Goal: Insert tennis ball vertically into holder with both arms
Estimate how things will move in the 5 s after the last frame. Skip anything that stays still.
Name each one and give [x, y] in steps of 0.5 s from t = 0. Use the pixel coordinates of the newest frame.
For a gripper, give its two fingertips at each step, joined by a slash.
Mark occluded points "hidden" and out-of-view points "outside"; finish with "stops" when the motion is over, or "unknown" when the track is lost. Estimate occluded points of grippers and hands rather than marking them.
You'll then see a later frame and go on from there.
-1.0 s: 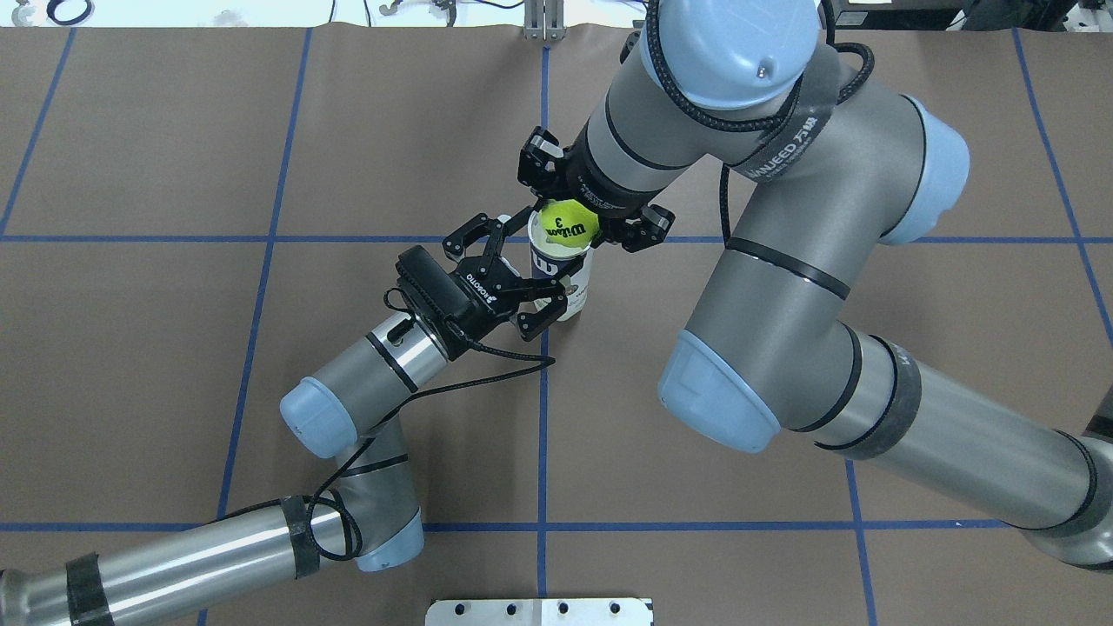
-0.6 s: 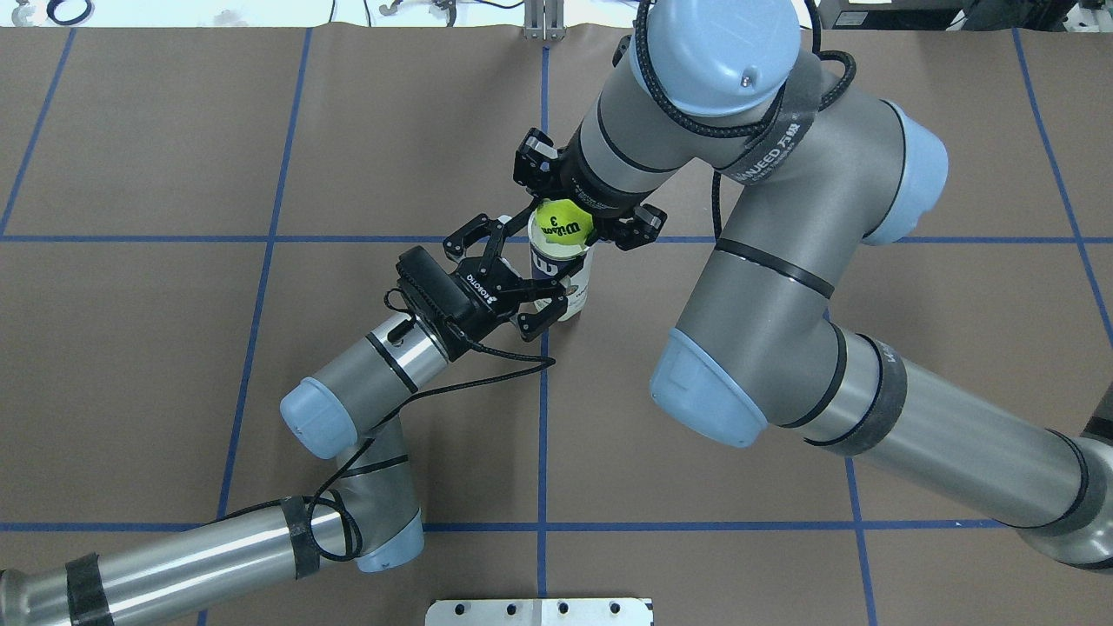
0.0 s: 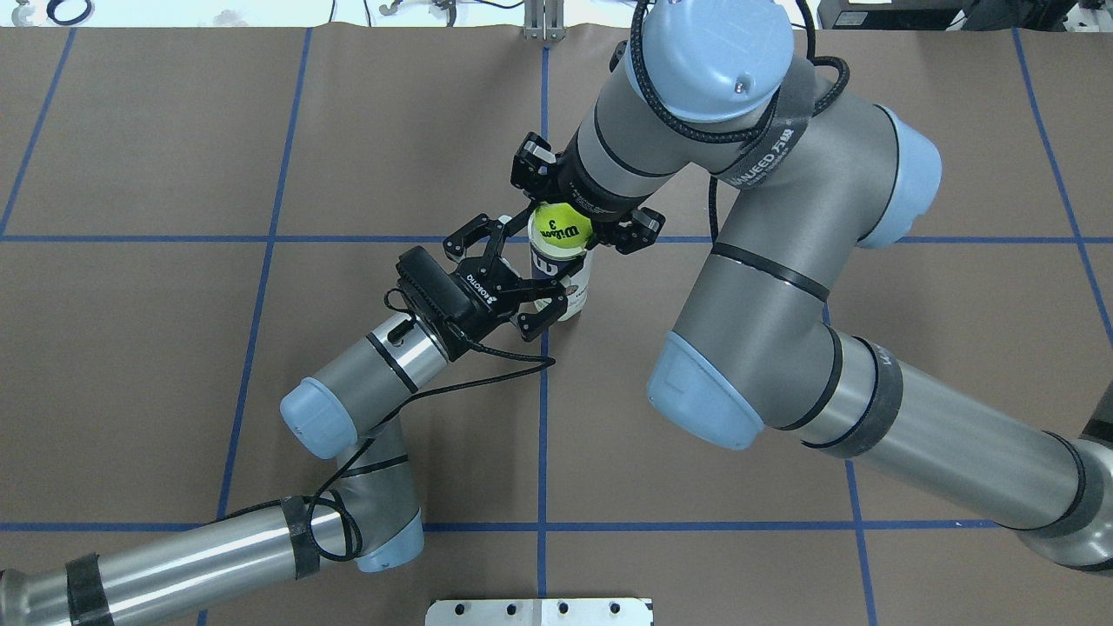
yellow tennis ball: [562, 226] [561, 238] [561, 249] [560, 260] stops
robot's left gripper: [536, 214]/[581, 259] [535, 214]/[580, 259] [534, 214]/[580, 260] [511, 215]/[561, 266] [413, 213]/[466, 262] [304, 149]/[369, 187] [255, 108]/[323, 134] [210, 93]/[274, 118] [141, 108]/[204, 126] [31, 136]/[96, 139] outside
robot's right gripper: [536, 210]/[586, 241] [526, 202]/[598, 245] [526, 198]/[598, 242] [552, 180]/[623, 225] [626, 170]/[697, 206] [721, 162]/[793, 185] [773, 157]/[846, 172] [808, 158]/[883, 167] [879, 160]/[953, 164] [992, 175]/[1064, 176] [1096, 204]/outside

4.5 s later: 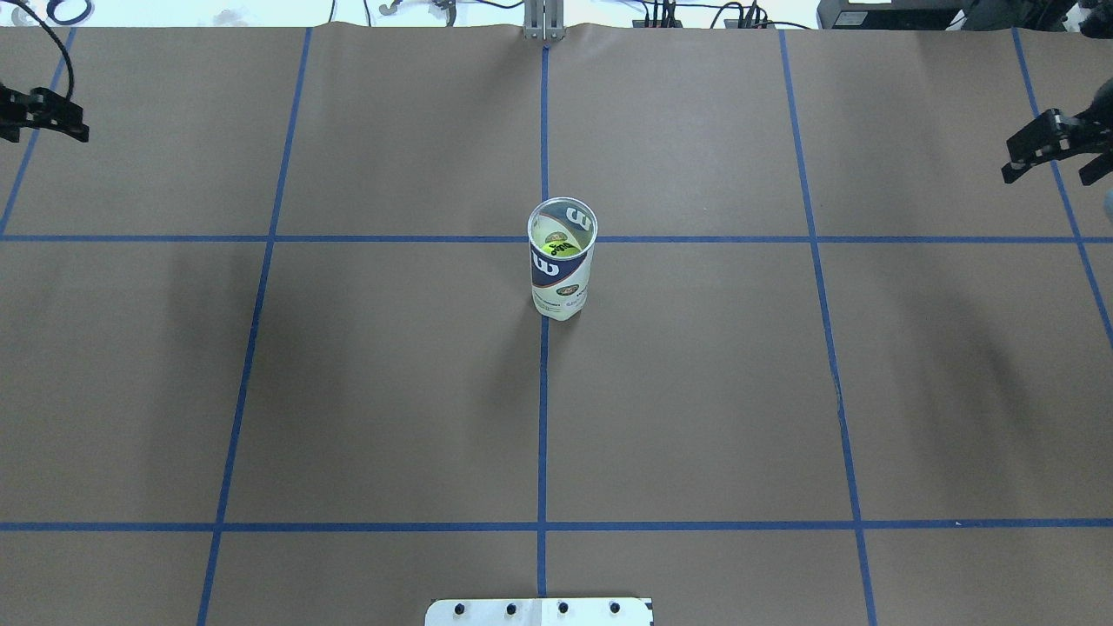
robot's left gripper: [18, 136]/[83, 137] outside outside outside outside outside outside outside outside outside outside
robot's right gripper: [1004, 177]/[1075, 179] [1103, 207]/outside outside outside outside outside stops

